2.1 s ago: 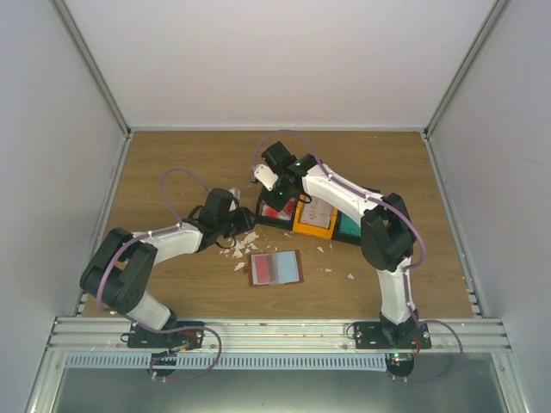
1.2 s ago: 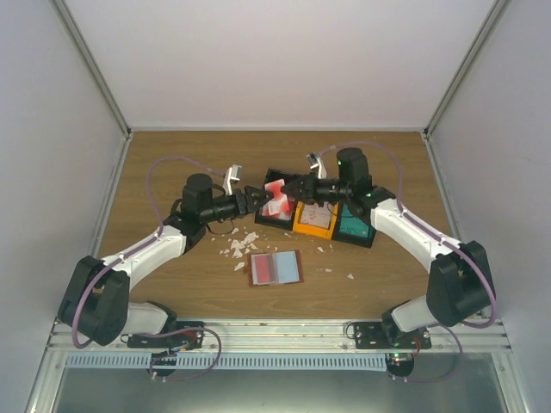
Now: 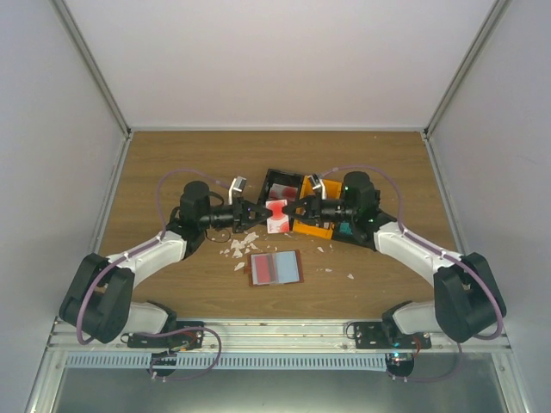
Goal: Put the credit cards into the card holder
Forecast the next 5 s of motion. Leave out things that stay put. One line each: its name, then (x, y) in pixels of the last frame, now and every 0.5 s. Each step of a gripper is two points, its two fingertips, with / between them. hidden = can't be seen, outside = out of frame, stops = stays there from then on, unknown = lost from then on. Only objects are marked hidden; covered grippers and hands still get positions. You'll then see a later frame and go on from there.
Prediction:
red and white credit card: (277, 217) (279, 236) (281, 255) (279, 265) (278, 265) (276, 269) (273, 275) (277, 275) (284, 274) stops
open brown card holder: (275, 268) (275, 268) (275, 268) (278, 268) (282, 270) (284, 272) (285, 275) (288, 275) (294, 273) stops
robot's left gripper: (271, 214)/(272, 214) (257, 239)/(263, 234) (247, 265)/(255, 261) (249, 271)/(257, 267) (253, 272)/(258, 270) (255, 274)/(257, 273) (257, 274)/(258, 273) (256, 277)/(260, 275) (258, 282)/(264, 280) (261, 288)/(267, 286) (267, 285)/(270, 284)
robot's right gripper: (283, 210)/(283, 211) (289, 239)/(290, 239) (289, 258)/(289, 258) (282, 258)/(283, 258) (280, 258)/(281, 258) (279, 262)/(280, 263) (275, 267)/(276, 268) (273, 263)/(281, 266) (279, 264)/(295, 266) (293, 270)/(300, 269) (289, 275)/(292, 275)

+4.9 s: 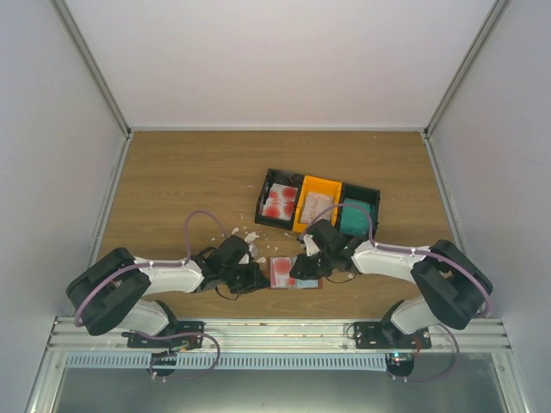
teal credit card: (354, 224) (354, 224) (354, 224) (354, 224) (354, 224) (354, 224) (348, 223) (324, 220) (314, 219) stops
black and orange three-bin card tray: (318, 207) (318, 207) (318, 207) (318, 207) (318, 207) (318, 207) (312, 206) (288, 201) (278, 199) stops
robot's left gripper: (267, 285)/(269, 284) (268, 285)/(270, 284) (267, 283)/(270, 282) (268, 283)/(271, 283) (267, 273)/(273, 273) (294, 277)/(299, 279) (292, 289)/(297, 292) (288, 281)/(293, 283) (267, 247)/(274, 247) (272, 237)/(277, 236) (277, 232)/(282, 231)
robot's right gripper: (290, 275)/(294, 274) (285, 274)/(289, 274) (287, 273)/(296, 273) (285, 275)/(291, 275) (293, 233)/(308, 230) (348, 209)/(362, 210) (350, 221)/(356, 221) (311, 213)/(322, 211) (301, 212)/(312, 207) (302, 217)/(311, 212) (301, 225)/(307, 221)

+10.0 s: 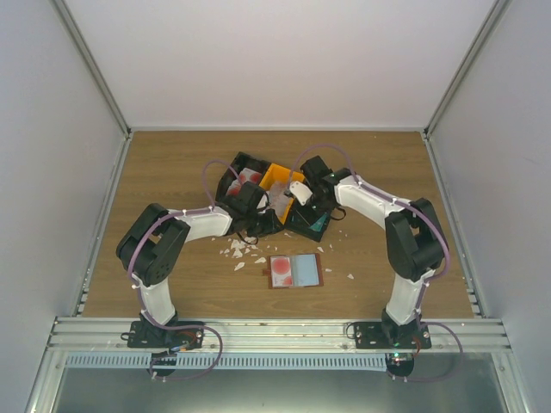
teal credit card: (311, 219) (310, 220) (310, 220) (311, 214) (307, 193) (280, 211) (276, 210) (269, 226) (266, 260) (277, 264) (280, 264)
robot's left gripper: (278, 229)/(282, 227) (278, 228)/(282, 227) (277, 228)/(282, 227) (275, 225)/(280, 223) (269, 215)/(283, 212) (272, 215)/(279, 212) (274, 212)/(274, 212) (268, 229)/(268, 229) (264, 262)/(264, 262) (277, 267)/(277, 267) (280, 266)/(280, 266)
robot's right gripper: (296, 224)/(302, 219) (296, 230)/(303, 224) (300, 226)/(304, 223) (305, 214)/(306, 213) (308, 188)/(309, 188) (286, 207)/(286, 207) (284, 205)/(284, 206) (305, 219)/(317, 220) (320, 249)/(336, 249) (320, 264)/(340, 266) (306, 264)/(321, 265)

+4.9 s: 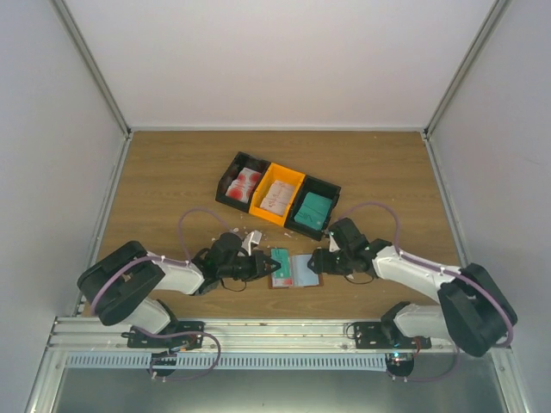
red and white credit card: (282, 271) (277, 274) (274, 275) (274, 275) (273, 276) (272, 278) (271, 279) (269, 280) (264, 281) (257, 281) (252, 281)
teal credit card: (281, 263) (278, 271) (277, 271) (278, 272) (280, 274) (284, 273) (286, 273) (287, 276) (283, 278) (277, 281) (272, 283)
open brown card holder: (295, 270) (290, 273) (287, 274) (287, 274) (286, 274) (285, 276) (285, 276) (283, 277) (278, 280) (271, 281) (266, 282)
robot's left gripper: (280, 266)/(280, 266) (275, 274)/(275, 274) (276, 276)/(277, 276) (276, 274)/(276, 274) (278, 276)/(278, 276) (282, 276)/(282, 276) (284, 275)/(285, 274) (285, 280)/(288, 278) (279, 284)/(289, 280) (269, 283)/(284, 279) (263, 283)/(282, 281)
robot's right gripper: (308, 265)/(325, 266) (302, 265)/(315, 265) (304, 267)/(313, 267) (305, 267)/(313, 267) (305, 267)/(312, 268) (303, 268)/(309, 268) (302, 268)/(307, 268) (301, 268)/(307, 268) (299, 271)/(304, 271) (298, 272)/(303, 273) (299, 274)/(312, 274)

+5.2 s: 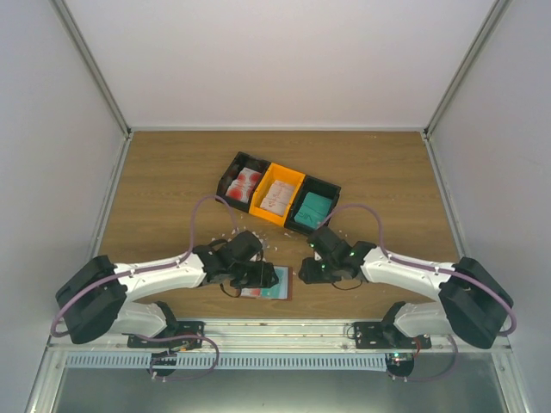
robot's left gripper: (258, 281)/(278, 280) (257, 286)/(269, 286) (264, 288)/(270, 288) (266, 291)/(273, 290) (258, 289)/(267, 289) stops
robot's right gripper: (299, 276)/(312, 275) (292, 287)/(300, 286) (290, 288)/(295, 287) (292, 286)/(296, 285) (284, 287)/(293, 283) (275, 306)/(291, 292) (277, 302)/(289, 291) (277, 301)/(291, 291) (283, 287)/(292, 282) (285, 294)/(291, 291) (288, 291)/(294, 289)

